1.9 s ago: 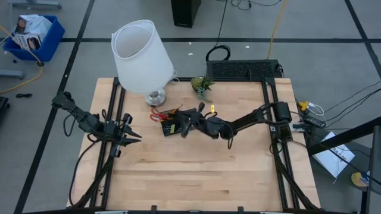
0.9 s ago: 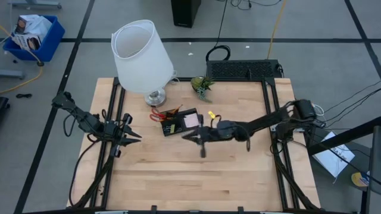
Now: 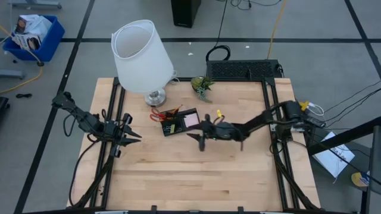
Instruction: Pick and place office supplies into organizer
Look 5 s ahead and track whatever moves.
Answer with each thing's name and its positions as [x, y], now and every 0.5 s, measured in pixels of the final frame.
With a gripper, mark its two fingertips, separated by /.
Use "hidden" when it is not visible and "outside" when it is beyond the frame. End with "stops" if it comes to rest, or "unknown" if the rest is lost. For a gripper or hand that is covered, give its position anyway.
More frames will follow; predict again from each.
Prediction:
robot's left gripper: [142, 138]/[141, 141] [142, 138]/[141, 141] [142, 138]/[141, 141] [142, 138]/[141, 141] [142, 138]/[141, 141] [142, 138]/[141, 141] [142, 137]/[141, 140] [147, 138]/[146, 141] [152, 131]/[151, 134] [146, 126]/[145, 129] [146, 127]/[146, 130]
robot's right gripper: [188, 133]/[189, 127] [180, 115]/[180, 115] [179, 110]/[179, 110] [188, 122]/[188, 122] [215, 127]/[215, 127] [226, 125]/[226, 125] [232, 126]/[232, 126] [232, 128]/[232, 128] [232, 123]/[232, 123] stops

